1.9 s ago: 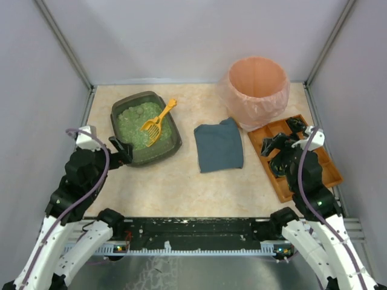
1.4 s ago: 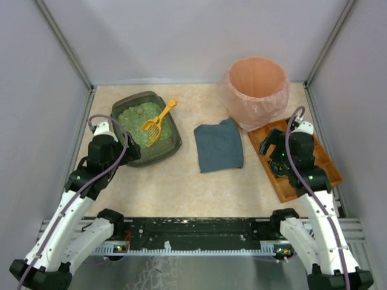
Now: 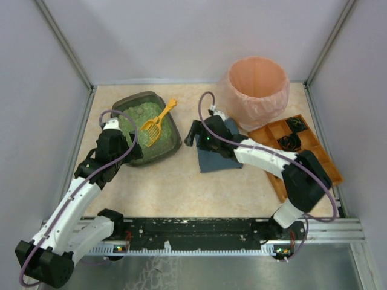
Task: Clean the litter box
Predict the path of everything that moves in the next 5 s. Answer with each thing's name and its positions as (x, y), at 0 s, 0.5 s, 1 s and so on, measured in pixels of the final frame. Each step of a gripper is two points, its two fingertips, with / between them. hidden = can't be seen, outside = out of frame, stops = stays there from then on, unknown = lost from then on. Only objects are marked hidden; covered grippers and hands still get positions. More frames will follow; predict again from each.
dark litter box with green litter: (146, 129) (146, 129) (146, 129) (147, 129) (154, 135) (175, 154) (184, 163) stops
yellow slotted scoop: (157, 124) (157, 124) (157, 124) (158, 125) (166, 132) (188, 152) (198, 161) stops
blue-gray cloth: (219, 146) (219, 146) (219, 146) (219, 146) (220, 147) (226, 148) stops
green litter clump: (140, 111) (140, 111) (140, 111) (141, 111) (151, 115) (172, 131) (181, 138) (181, 138) hidden hidden hidden
robot's left gripper: (119, 153)/(139, 148) (119, 154)/(140, 149) (120, 154)/(140, 149) (120, 155)/(141, 150) (120, 155)/(141, 151) (120, 154)/(140, 150) (126, 146)/(146, 146) (166, 139)/(180, 148) (194, 151)/(199, 161) (198, 151)/(202, 160) (201, 154)/(202, 156)
robot's right gripper: (185, 141)/(202, 145) (171, 138)/(187, 141) (169, 138)/(178, 140) (171, 140)/(179, 142) (176, 147)/(184, 149) (198, 171)/(206, 173) (210, 176)/(226, 178) (223, 170)/(242, 174) (226, 173)/(244, 176) (228, 175)/(246, 179) (229, 176)/(246, 179)

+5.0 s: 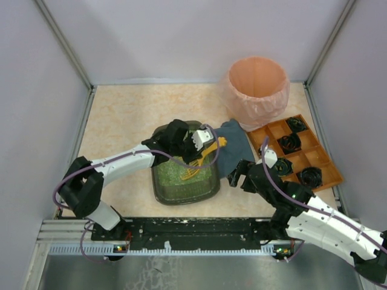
yellow slotted scoop: (200, 159) (191, 162) (190, 163) (191, 163) (194, 162) (195, 153) (193, 134) hidden hidden (184, 138) (191, 134)
robot's left gripper: (201, 154)/(202, 156) (191, 157)/(192, 160) (192, 158)/(193, 160) (192, 158)/(193, 160) (191, 156)/(193, 160) (152, 129)/(167, 134) (137, 143)/(152, 144) (145, 150)/(158, 151) (136, 151)/(148, 150) (125, 148)/(138, 146) (132, 150)/(144, 149)
robot's right gripper: (229, 176)/(247, 179) (222, 157)/(237, 160) (204, 141)/(220, 143) (194, 144)/(203, 145) (196, 150)/(198, 150) (202, 146)/(204, 146) (193, 122)/(196, 122) (192, 123)/(195, 122) (185, 124)/(188, 123) (171, 131)/(173, 130) (182, 123)/(185, 122)

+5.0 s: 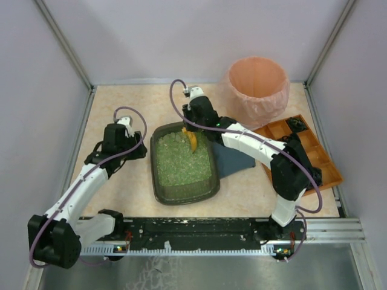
yellow slotted scoop: (192, 134) (194, 134) (190, 134) (187, 135) (192, 138) (196, 140) (198, 140) (198, 140) (198, 140) (196, 139) (185, 139)
robot's left gripper: (134, 151)/(146, 150) (149, 155)/(157, 155) (154, 156)/(159, 156) stops
robot's right gripper: (184, 122)/(186, 121) (193, 122)/(195, 122) (189, 123)/(191, 123) (181, 124)/(183, 125) (191, 132)/(193, 132) (195, 153)/(195, 153) (197, 151)/(204, 151) (212, 133)/(221, 137) (206, 129)/(209, 131) (201, 129)/(203, 130) (188, 131)/(189, 131)

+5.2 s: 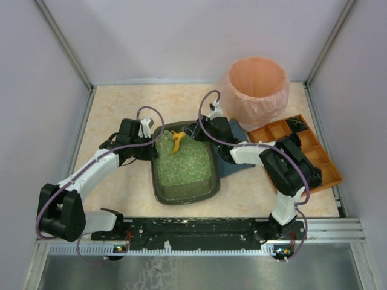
yellow slotted scoop: (181, 139) (186, 144) (192, 150) (199, 153) (197, 149) (194, 151) (192, 154) (191, 156) (194, 152) (195, 145) (207, 116)
green litter clump: (170, 137) (174, 141) (181, 146) (187, 149) (184, 145) (184, 148) (182, 156) (183, 158) (187, 153) (187, 146) (199, 116)
green litter clump: hidden hidden (178, 152) (184, 155) (181, 152) (183, 155) (181, 162) (181, 165) (182, 160) (182, 153) (193, 122)
green litter clump: (166, 133) (168, 135) (172, 138) (172, 138) (172, 138) (172, 138) (172, 138) (172, 138) (172, 138) (172, 138) hidden
robot's left gripper: (155, 156)/(159, 156) (151, 155)/(159, 156) (144, 150)/(155, 151) stops
robot's right gripper: (182, 130)/(184, 130) (190, 141)/(192, 142) (206, 145)/(207, 145) (216, 150)/(217, 151) (217, 147)/(217, 148) (212, 148)/(213, 149) (211, 150)/(211, 151) (215, 151)/(215, 152) (212, 150)/(212, 151) (217, 146)/(217, 147) (219, 119)/(219, 121)

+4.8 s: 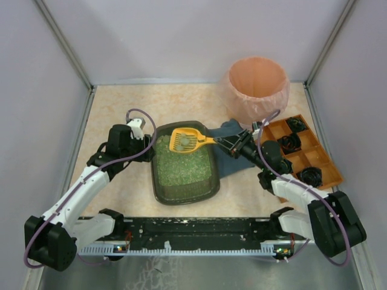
yellow slotted scoop: (193, 140) (223, 89) (261, 71) (273, 76) (275, 75) (273, 69) (253, 77) (206, 122) (195, 135) (189, 136) (181, 138)
green litter clump: (185, 141) (214, 88) (253, 71) (266, 79) hidden hidden hidden hidden hidden hidden hidden
green litter clump: (180, 147) (207, 93) (246, 74) (261, 84) hidden hidden hidden hidden hidden hidden hidden
robot's left gripper: (145, 151)/(155, 153) (145, 151)/(155, 153) (144, 151)/(155, 153) (144, 151)/(155, 153) (144, 151)/(155, 153) (144, 152)/(155, 153) (145, 152)/(155, 154) (147, 153)/(157, 154) (152, 157)/(159, 158) (154, 160)/(159, 161) (155, 160)/(159, 161)
robot's right gripper: (215, 138)/(215, 139) (242, 90)/(242, 91) (280, 75)/(281, 77) (288, 73)/(290, 75) (281, 69)/(284, 69) (279, 66)/(282, 66) (261, 64)/(264, 65) (206, 123)/(208, 123) (201, 129)/(203, 130) (193, 129)/(196, 129) (183, 132)/(185, 132)

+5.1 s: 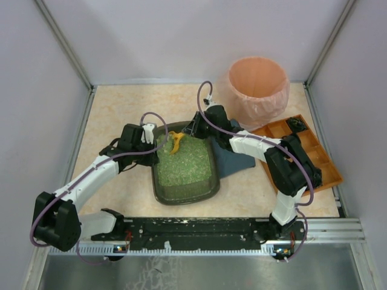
yellow slotted scoop: (180, 139) (180, 144) (187, 148) (191, 150) (194, 148) (194, 146) (190, 148) (189, 149) (187, 151) (189, 148) (189, 145)
green litter clump: (169, 137) (169, 139) (175, 141) (179, 143) (180, 142) (180, 141) (179, 144) (180, 148) (176, 158) (180, 154) (181, 151)
robot's left gripper: (155, 160)/(159, 161) (155, 160)/(159, 161) (153, 157)/(159, 159) (148, 152)/(156, 154) (148, 152)/(156, 154) (148, 152)/(156, 154) (148, 152)/(156, 154) (148, 152)/(156, 154) (148, 152)/(156, 154) (149, 153)/(159, 155) (148, 155)/(158, 157)
robot's right gripper: (182, 132)/(184, 133) (186, 143)/(188, 143) (193, 149)/(195, 149) (205, 152)/(206, 153) (211, 154)/(212, 155) (212, 151)/(212, 152) (211, 150)/(211, 151) (211, 152)/(211, 153) (208, 153)/(209, 154) (209, 153)/(209, 154) (213, 139)/(214, 140)

